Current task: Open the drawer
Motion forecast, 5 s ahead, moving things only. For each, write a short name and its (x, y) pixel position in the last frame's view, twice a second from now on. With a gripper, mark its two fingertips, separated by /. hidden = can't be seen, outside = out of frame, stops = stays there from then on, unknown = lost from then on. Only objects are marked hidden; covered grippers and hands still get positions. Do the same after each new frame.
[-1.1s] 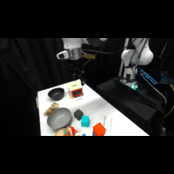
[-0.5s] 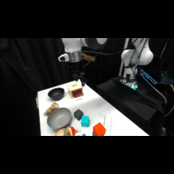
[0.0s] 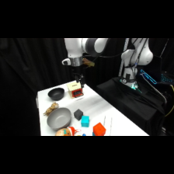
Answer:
gripper: (78, 82)/(82, 87) (78, 85)/(82, 90) (78, 88)/(82, 93) (78, 89)/(82, 94) (79, 91)/(82, 97) (79, 91)/(82, 97) (79, 93)/(83, 100) (80, 94)/(83, 101) (80, 95)/(83, 101) (79, 96)/(82, 102) (79, 96)/(81, 103)

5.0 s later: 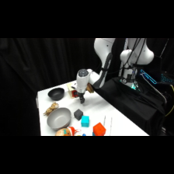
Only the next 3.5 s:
red-fronted wooden drawer: (76, 91) (76, 92) (77, 94) (78, 97) (79, 99) (79, 101) stops
gripper: (79, 96)/(81, 103) (79, 98)/(82, 105) (81, 102)/(85, 109) (82, 105)/(86, 113) (83, 109)/(89, 117) (84, 110)/(90, 118) (82, 104)/(88, 111) (84, 99)/(91, 107)

